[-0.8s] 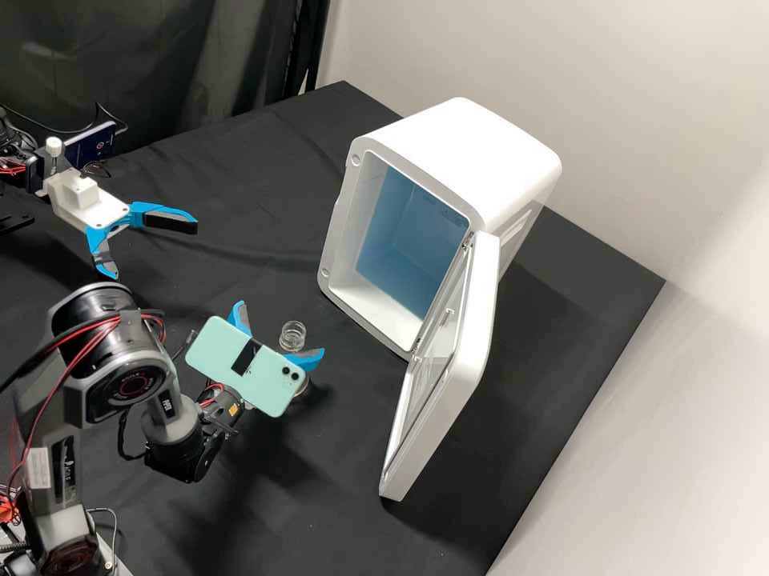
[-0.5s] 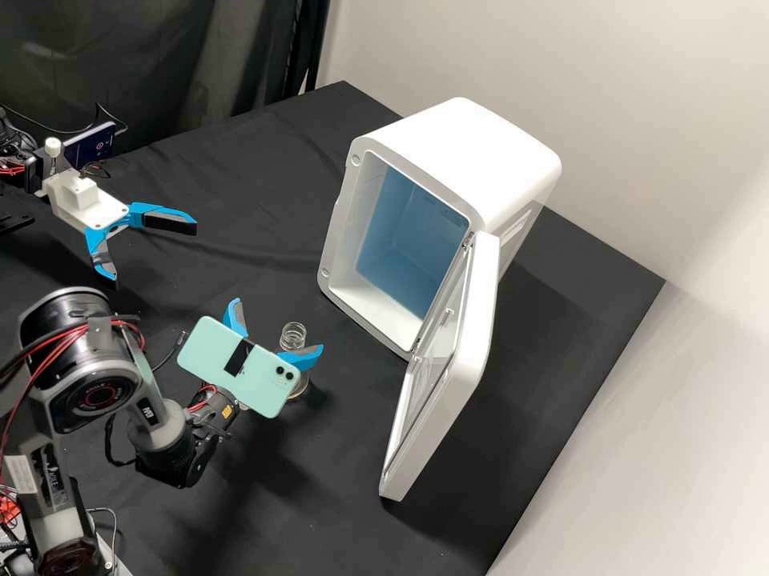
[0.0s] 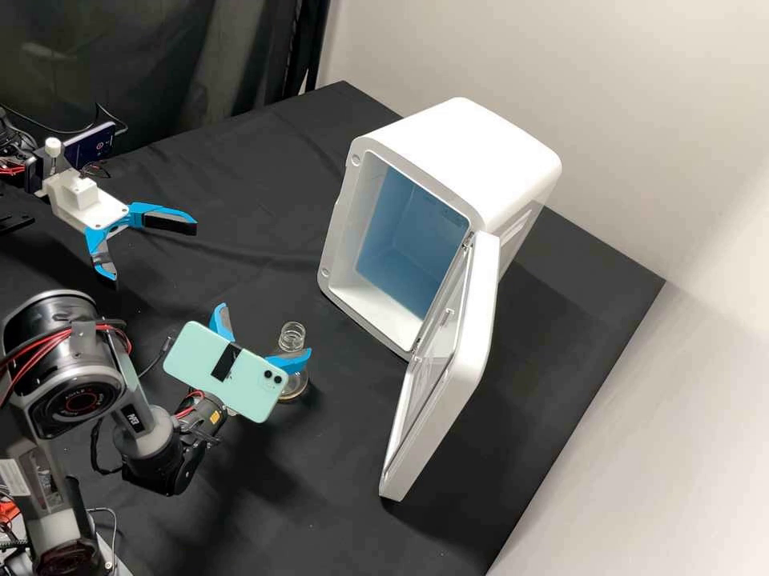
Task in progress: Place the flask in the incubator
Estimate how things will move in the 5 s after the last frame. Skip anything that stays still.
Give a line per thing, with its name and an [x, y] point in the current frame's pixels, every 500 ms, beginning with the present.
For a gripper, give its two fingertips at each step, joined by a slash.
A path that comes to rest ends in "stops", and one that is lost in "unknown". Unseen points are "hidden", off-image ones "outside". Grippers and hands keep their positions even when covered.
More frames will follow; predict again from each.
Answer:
clear glass flask: [290, 365] [290, 365] [285, 361] [279, 355] [273, 352] stops
robot's left gripper: [109, 274]/[189, 223] [108, 272]/[188, 222] [108, 272]/[188, 222] [108, 272]/[188, 222] [108, 273]/[188, 222] [105, 274]/[187, 223] [101, 274]/[184, 224] [101, 275]/[184, 224] [102, 274]/[185, 224] [122, 264]/[194, 213] [122, 264]/[194, 213]
robot's right gripper: [268, 357] [268, 353] [268, 353] [267, 354] [265, 352] [261, 382] [287, 371] [281, 366] [280, 363] [279, 362] [300, 377]

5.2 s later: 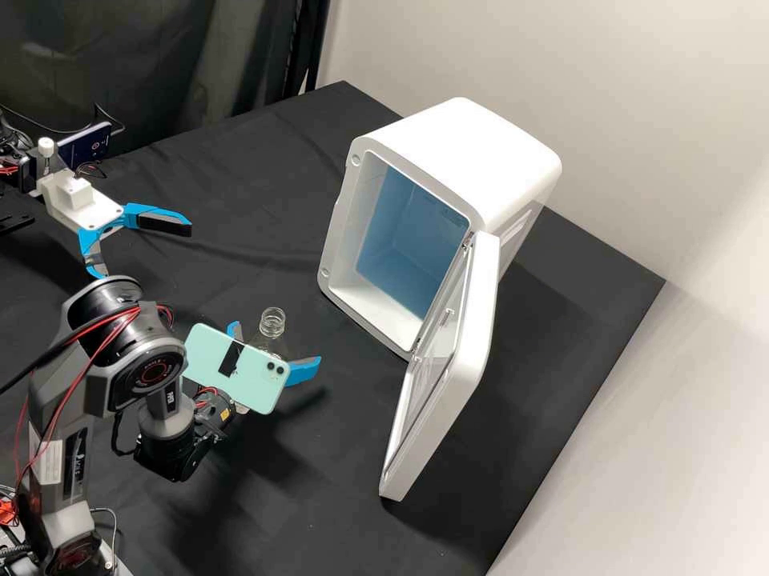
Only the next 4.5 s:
clear glass flask: [269, 349] [269, 349] [269, 349] [273, 351] [283, 356] [301, 361] [323, 357] [329, 349] stops
robot's left gripper: [101, 274]/[184, 224] [100, 275]/[184, 225] [122, 264]/[194, 213] [122, 264]/[194, 213] [121, 265]/[193, 214] stops
robot's right gripper: [281, 366] [280, 363] [278, 362] [294, 373] [336, 369] [339, 363] [335, 359] [363, 347] [388, 305] [418, 290]

